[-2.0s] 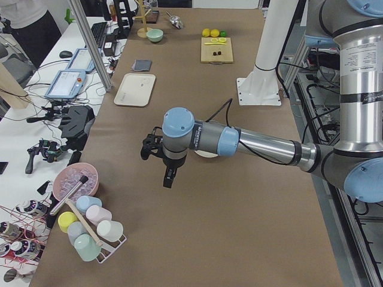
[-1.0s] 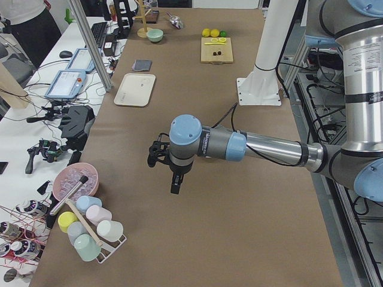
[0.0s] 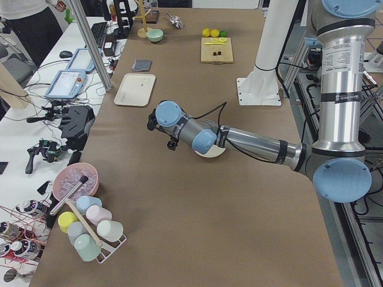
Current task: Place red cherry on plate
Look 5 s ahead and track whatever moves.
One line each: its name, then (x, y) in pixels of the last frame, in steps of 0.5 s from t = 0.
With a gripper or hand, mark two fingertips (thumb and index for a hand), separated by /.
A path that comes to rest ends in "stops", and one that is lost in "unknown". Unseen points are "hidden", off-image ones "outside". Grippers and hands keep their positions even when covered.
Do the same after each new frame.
round cream plate: (209, 142) (209, 142) (209, 142) (209, 142) (209, 142) (209, 142) (209, 142) (211, 139) (213, 136) (214, 131) (200, 106)
robot's left gripper: (176, 146)/(183, 129) (176, 150)/(183, 134) (181, 157)/(188, 142) (191, 157)/(198, 143) (197, 160)/(203, 146) (198, 160)/(205, 146) (199, 158)/(205, 147) (202, 157)/(203, 154) (204, 158)/(204, 158) (206, 149)/(207, 148) (192, 123)/(192, 122)

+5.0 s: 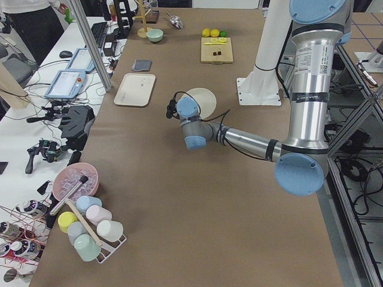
round cream plate: (199, 104) (188, 91) (177, 78) (178, 83) (181, 87) (185, 88) stops
robot's left gripper: (191, 121)/(191, 120) (175, 93)/(176, 93) (173, 90)/(173, 89) (174, 96)/(174, 96) (178, 98)/(178, 97) (182, 98)/(182, 97) (184, 100)/(185, 96) (173, 100)/(177, 89) (148, 114)/(154, 100) (144, 150)/(150, 132) (151, 164)/(156, 145)
robot's right gripper: outside outside outside outside outside outside outside outside outside outside (182, 5)/(180, 0)

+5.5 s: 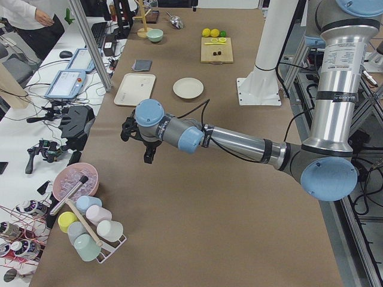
pair of dark red cherries: (217, 53) (217, 53) (217, 53) (217, 53) (217, 53) (217, 53) (216, 53) (211, 49) (199, 41) (187, 36) (187, 53)
hand on the left: (51, 19)/(54, 23) (26, 44)/(26, 48) (8, 62)/(7, 66) outside outside outside outside (65, 50)/(71, 53) stops
hand on the right: outside outside (37, 27)/(39, 30) (41, 45)/(42, 49) outside outside outside (64, 50)/(71, 48) stops
robot's right gripper: (193, 12)/(191, 7) (205, 24)/(203, 18) (211, 41)/(209, 34) (215, 50)/(213, 43) (217, 55)/(215, 48) (217, 56)/(215, 51) (216, 55)/(216, 54) (214, 51)/(213, 50) (201, 37)/(201, 36) (185, 35)/(185, 35) (180, 56)/(180, 56)

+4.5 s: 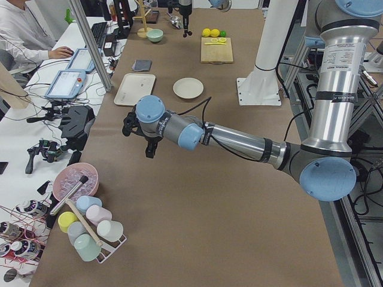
pair of dark red cherries: (187, 34) (187, 51) (186, 69) (186, 84) (190, 87) stops
hand on the right: (65, 49)/(71, 48) (65, 49)/(71, 48) (65, 49)/(71, 48) (65, 47)/(71, 47) (67, 33)/(72, 34) (68, 24)/(73, 26) stops
robot's left gripper: (153, 154)/(158, 135) (153, 154)/(159, 135) (153, 157)/(159, 137) (154, 158)/(159, 139) (153, 158)/(159, 139) (153, 159)/(158, 139) (153, 161)/(158, 141) (153, 167)/(158, 148) (152, 175)/(157, 157) (154, 169)/(160, 152) (159, 175)/(164, 157)
robot's right gripper: (186, 34)/(186, 34) (180, 54)/(180, 54) (179, 72)/(179, 72) (184, 84)/(184, 84) (189, 88)/(189, 88) (186, 86)/(186, 82) (181, 56)/(181, 47) (178, 30)/(176, 23) (183, 18)/(181, 12) (189, 12)/(186, 8) (190, 8)/(186, 4)

